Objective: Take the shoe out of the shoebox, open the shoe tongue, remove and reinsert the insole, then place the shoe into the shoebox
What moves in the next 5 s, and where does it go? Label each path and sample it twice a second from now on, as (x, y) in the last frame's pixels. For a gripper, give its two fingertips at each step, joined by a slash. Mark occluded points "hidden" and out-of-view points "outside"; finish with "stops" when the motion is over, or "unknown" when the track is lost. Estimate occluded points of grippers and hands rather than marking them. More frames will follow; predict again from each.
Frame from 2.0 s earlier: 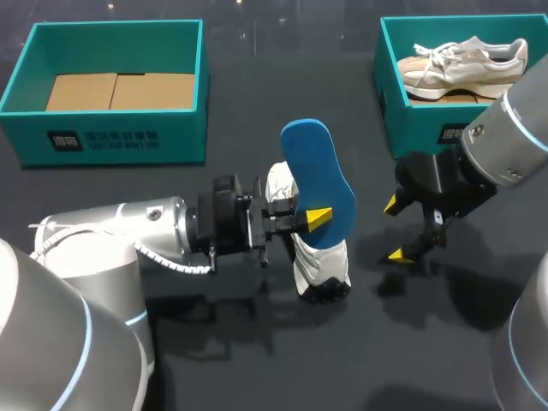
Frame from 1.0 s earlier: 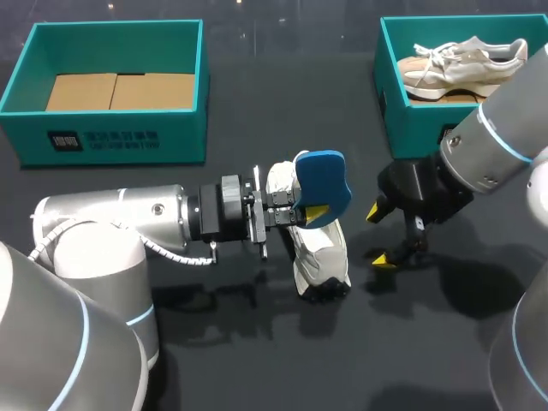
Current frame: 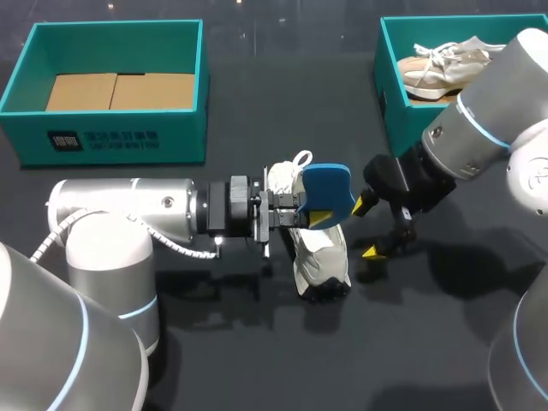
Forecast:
blue and black insole: (327, 198) (328, 206) (330, 211) (331, 216) (331, 221) (328, 226) (323, 225) (324, 225) stops
robot's left gripper: (332, 210)/(332, 213) (334, 217)/(334, 220) (337, 223)/(337, 226) (341, 225)/(342, 228) (336, 226)/(336, 229) (333, 235)/(333, 238) (324, 230)/(324, 233) (325, 228)/(325, 231) (327, 222)/(328, 235) (334, 224)/(335, 237) (330, 229)/(330, 232)

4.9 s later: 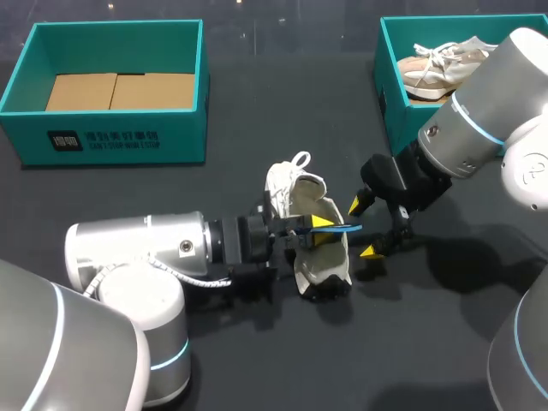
blue and black insole: (324, 230) (321, 226) (321, 226) (320, 224) (318, 220) (318, 221) (315, 219) (313, 217) stops

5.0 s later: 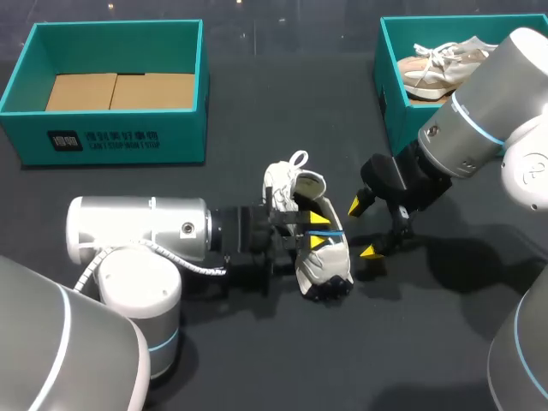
robot's left gripper: (328, 227)/(328, 237) (320, 229)/(319, 245) (305, 223)/(302, 238) (283, 206)/(277, 221) (251, 205)/(251, 205) (255, 207)/(255, 207) (277, 203)/(277, 204) (310, 221)/(310, 221) (320, 240)/(320, 240) (321, 249)/(321, 249) (333, 242)/(333, 242)
robot's right gripper: (364, 259)/(353, 221) (364, 259)/(353, 221) (399, 243)/(389, 207) (419, 242)/(408, 204) (443, 235)/(430, 197) (459, 236)/(447, 198) (479, 239)/(468, 200) stops

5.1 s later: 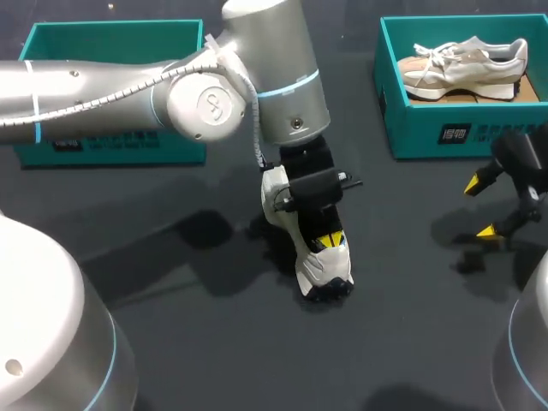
robot's left gripper: (333, 249)/(333, 249) (328, 260)/(328, 260) (334, 247)/(334, 247) (331, 272)/(331, 272) (325, 255)/(325, 255) (322, 268)/(322, 268) (322, 235)/(322, 235) (322, 225)/(313, 230) (333, 218)/(300, 235) (333, 207)/(290, 227) (326, 190)/(286, 209)

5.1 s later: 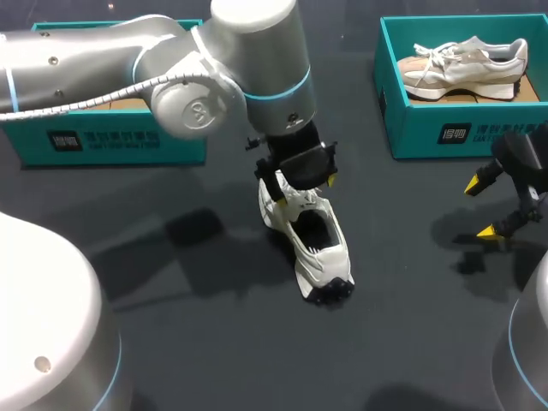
robot's left gripper: (324, 184)/(286, 203) (303, 168)/(289, 175) (311, 198)/(301, 202) (318, 202)/(306, 207) (323, 211)/(311, 217) (322, 177)/(289, 199) (327, 173)/(288, 206) (328, 185)/(307, 226) (327, 200)/(328, 244) (329, 216)/(340, 257) (329, 241)/(346, 279)

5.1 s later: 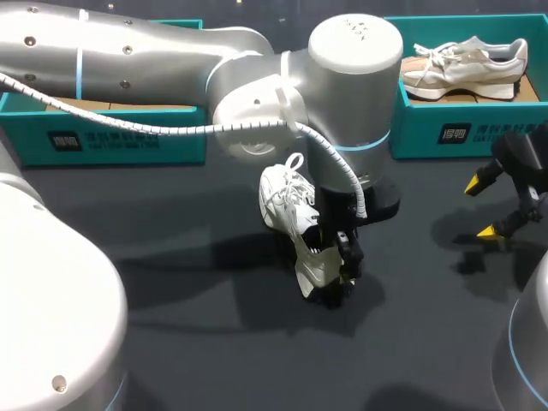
white sneaker: (307, 234) (307, 234) (307, 227) (307, 217) (299, 179) (289, 133) (277, 107) (250, 69) (216, 45) (194, 24) (162, 7)
blue and black insole: (307, 233) (307, 233) (307, 227) (307, 222) hidden hidden hidden hidden hidden hidden hidden
robot's left gripper: (329, 245)/(346, 281) (328, 260)/(345, 292) (330, 270)/(341, 293) (332, 280)/(334, 287) (314, 245)/(316, 251) (291, 189)/(292, 195) (285, 167)/(284, 174) (233, 109)/(232, 115) (211, 90)/(210, 96) (165, 55)/(163, 60) (143, 40)/(141, 45)

